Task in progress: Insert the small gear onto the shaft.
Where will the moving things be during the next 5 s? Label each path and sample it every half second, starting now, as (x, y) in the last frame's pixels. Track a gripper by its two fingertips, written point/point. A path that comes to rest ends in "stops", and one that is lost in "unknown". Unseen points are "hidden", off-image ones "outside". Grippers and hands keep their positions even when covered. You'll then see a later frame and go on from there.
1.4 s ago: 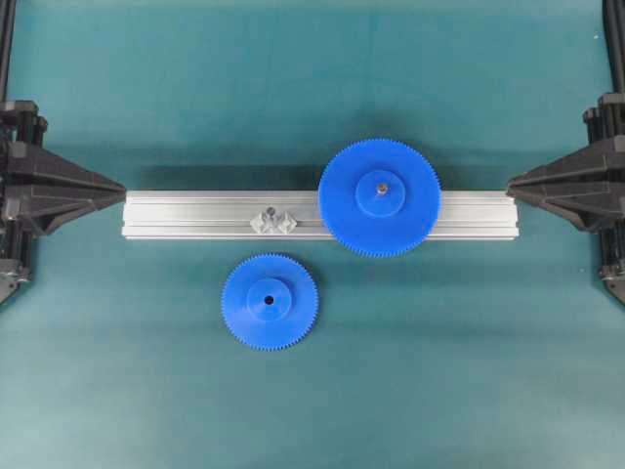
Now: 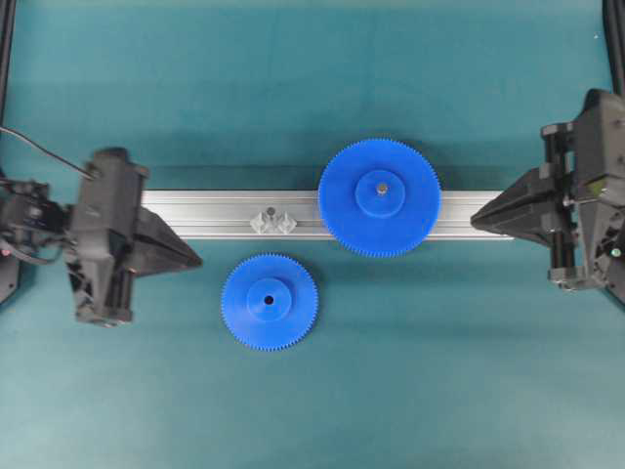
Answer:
small blue gear: (270, 302) (270, 302) (270, 302) (270, 302) (270, 302) (270, 302) (270, 301) (270, 300) (270, 299) (268, 265) (270, 222)
robot's left gripper: (203, 261)/(203, 266) (244, 247)/(238, 308) (270, 258)/(266, 325) (281, 266)/(278, 329) (278, 269)/(275, 331) (280, 270)/(276, 331) (278, 271)/(275, 331) (269, 278)/(266, 326) (277, 273)/(274, 324) (277, 222)/(275, 277) (281, 189)/(279, 243)
robot's right gripper: (476, 227)/(475, 218) (473, 224)/(472, 213) (473, 224)/(472, 213) (474, 224)/(473, 213) (477, 225)/(477, 214) (480, 223)/(480, 213) (480, 223)/(480, 213) (481, 224)/(480, 214) (481, 224)/(481, 214) (485, 222)/(485, 212) (497, 219)/(496, 209)

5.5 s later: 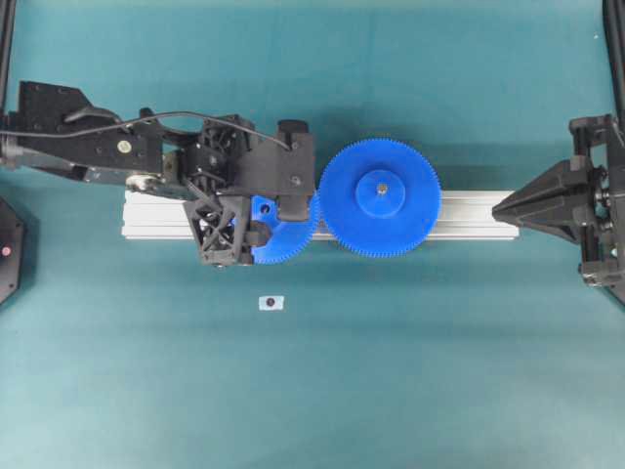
robot's left gripper: (279, 186)/(277, 238) (284, 182)/(281, 233) (286, 181)/(285, 232) (288, 179)/(286, 234) (284, 190)/(281, 245) (287, 189)/(285, 244) (292, 177)/(291, 235) (285, 185)/(284, 241) (287, 188)/(286, 245) (268, 188)/(268, 249) (257, 187)/(257, 249)

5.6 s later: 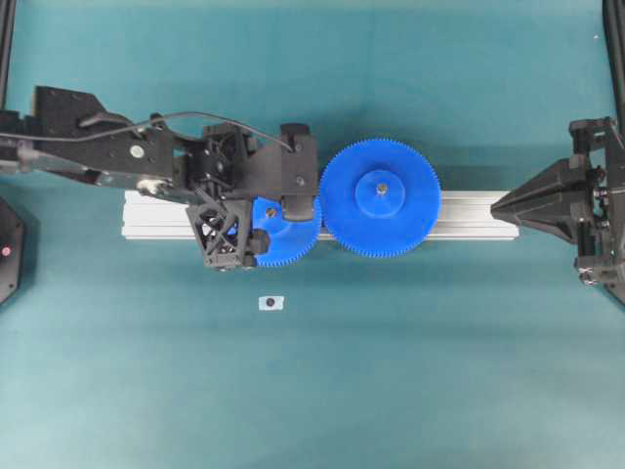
robot's left gripper: (271, 187)/(271, 248) (269, 181)/(270, 244) (269, 192)/(273, 251) (283, 197)/(291, 255) (263, 167)/(272, 232) (197, 166)/(204, 233) (169, 173)/(172, 242) (161, 173)/(163, 242) (154, 173)/(155, 242) stops
robot's right gripper: (495, 217)/(495, 207) (495, 217)/(495, 207) (495, 216)/(495, 207) (496, 216)/(496, 207) (497, 216)/(496, 206) (501, 215)/(501, 205) (501, 216)/(501, 206) (502, 216)/(502, 206) (509, 215)/(509, 205) stops

